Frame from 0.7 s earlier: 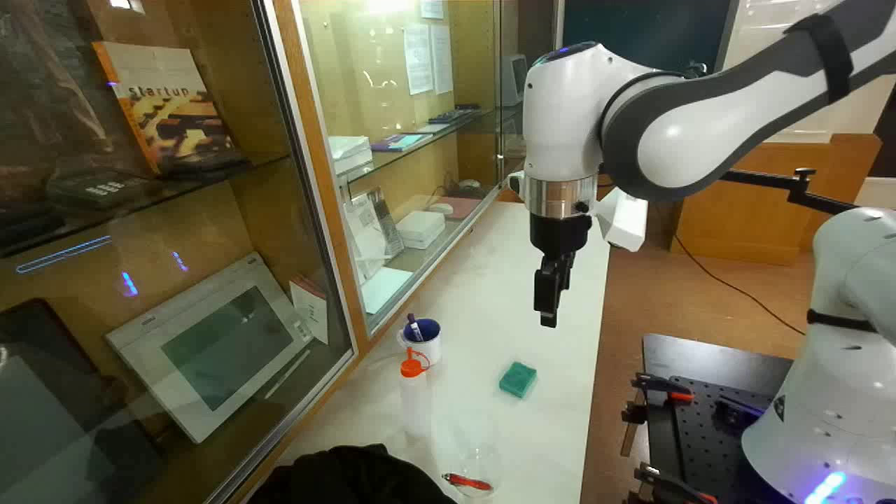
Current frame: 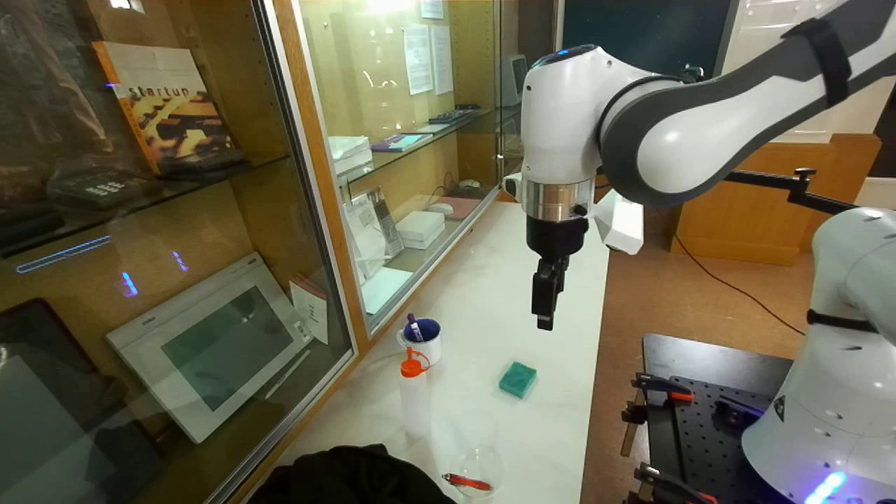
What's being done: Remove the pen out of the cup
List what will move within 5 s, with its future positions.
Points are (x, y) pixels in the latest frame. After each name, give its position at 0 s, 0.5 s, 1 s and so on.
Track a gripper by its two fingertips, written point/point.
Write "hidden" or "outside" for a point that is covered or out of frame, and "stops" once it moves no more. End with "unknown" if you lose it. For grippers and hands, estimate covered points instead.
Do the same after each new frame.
red pen: (468, 482) (468, 482) (468, 482) (468, 482) (468, 482) (468, 482) (468, 482) (466, 480) (458, 471) (468, 407) (487, 350)
gripper: (553, 291)/(543, 326) (503, 327)/(506, 368) (470, 369)/(479, 414) (471, 375)/(479, 420) (454, 407)/(467, 454) (450, 449)/(464, 494) (444, 460)/(455, 494) (440, 473)/(443, 482) (432, 463)/(435, 472) (430, 379)/(430, 387) (473, 320)/(470, 325)

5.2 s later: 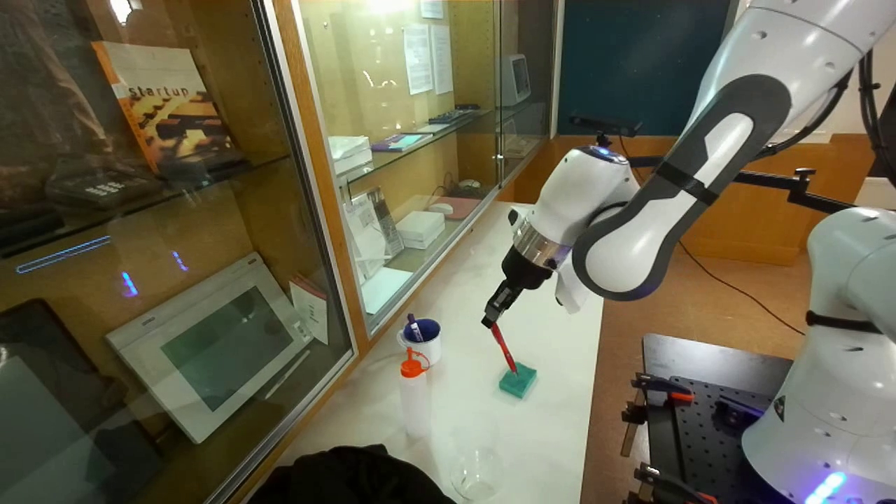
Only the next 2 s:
red pen: (503, 346) (536, 381) (539, 398) (531, 414) (525, 428)
gripper: (488, 318)/(484, 322) (521, 348)/(517, 350) (524, 370)/(519, 372) (514, 399)/(508, 401) (512, 377)/(493, 390)

